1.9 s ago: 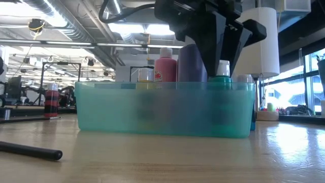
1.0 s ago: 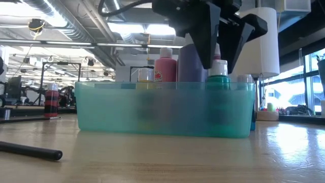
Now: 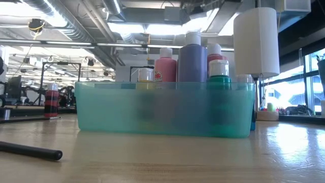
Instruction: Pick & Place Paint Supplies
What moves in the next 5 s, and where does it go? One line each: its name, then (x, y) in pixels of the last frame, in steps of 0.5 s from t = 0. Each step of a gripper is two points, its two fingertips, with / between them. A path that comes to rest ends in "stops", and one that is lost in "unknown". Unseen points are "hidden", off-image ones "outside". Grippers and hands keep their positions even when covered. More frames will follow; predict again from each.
robot's right gripper: outside/(203, 3) outside (203, 10)/(210, 17) (246, 36)/(252, 38) (249, 54)/(252, 56) (241, 29)/(244, 35) (225, 42)/(233, 49) (206, 70)/(217, 73) (200, 76)/(209, 80) (202, 90)/(211, 95) (197, 92)/(210, 98)

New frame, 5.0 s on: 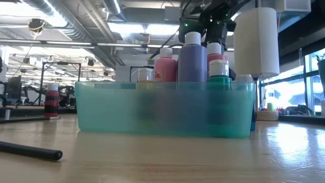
robot's right gripper: (197, 92)/(210, 98) (200, 102)/(213, 107) (197, 102)/(209, 107) (199, 111)/(211, 115) (195, 116)/(208, 120) (197, 118)/(209, 121) (196, 118)/(208, 121) (196, 119)/(208, 121) (198, 120)/(208, 121) (199, 121)/(208, 122) (203, 122)/(210, 123)

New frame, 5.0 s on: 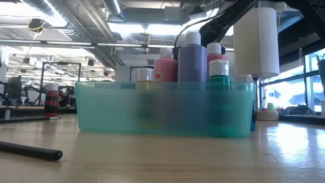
robot's right gripper: (203, 122)/(210, 123) (207, 123)/(210, 123) (213, 123)/(214, 123) (212, 123)/(212, 123) (214, 120)/(214, 120) (216, 106)/(216, 106) (211, 75)/(211, 75) (189, 15)/(189, 15) outside outside outside

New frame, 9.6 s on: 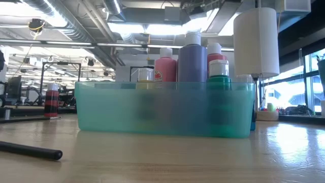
robot's right gripper: outside outside outside outside outside outside outside outside (314, 22)/(314, 23) (312, 41)/(312, 43) (318, 46)/(318, 49)

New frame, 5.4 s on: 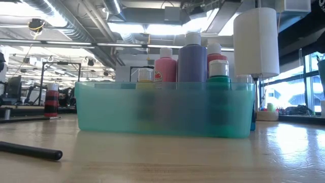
robot's left gripper: outside outside (145, 2)/outside (98, 35)/(98, 35) (84, 40)/(87, 39) (78, 46)/(83, 45) (58, 65)/(65, 63) (52, 74)/(61, 73) (46, 85)/(57, 85) (51, 89)/(61, 89) (52, 89)/(61, 89)
robot's right gripper: (317, 43)/(320, 50) (312, 21)/(316, 38) outside outside outside outside outside outside/(257, 1) outside stops

